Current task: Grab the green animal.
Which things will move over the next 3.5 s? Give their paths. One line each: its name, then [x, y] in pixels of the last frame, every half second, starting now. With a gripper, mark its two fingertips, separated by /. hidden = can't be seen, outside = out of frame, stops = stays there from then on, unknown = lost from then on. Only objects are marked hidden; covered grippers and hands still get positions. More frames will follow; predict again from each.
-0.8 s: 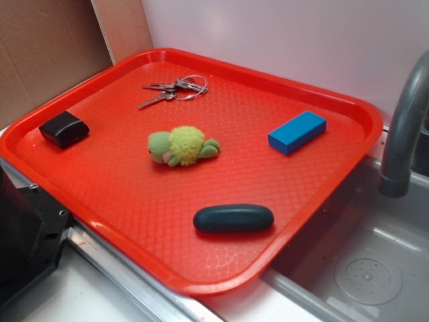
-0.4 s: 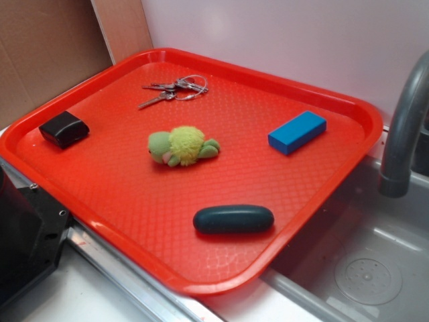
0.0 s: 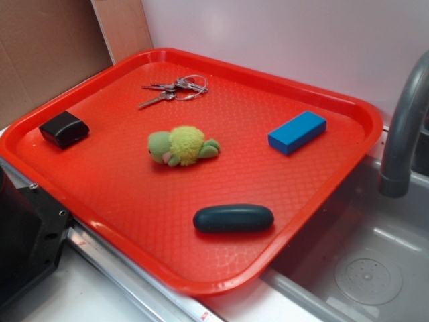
green plush turtle: [183, 146] [183, 146] [183, 146] [183, 146] [181, 144] [178, 142] [157, 111] [108, 34]
robot's right gripper: outside [142, 31]/[172, 54] [164, 74]/[182, 108] [173, 97]/[191, 129] [172, 128]/[189, 160] [167, 137]/[183, 170] [161, 137]/[175, 161] [122, 57]/[147, 68]

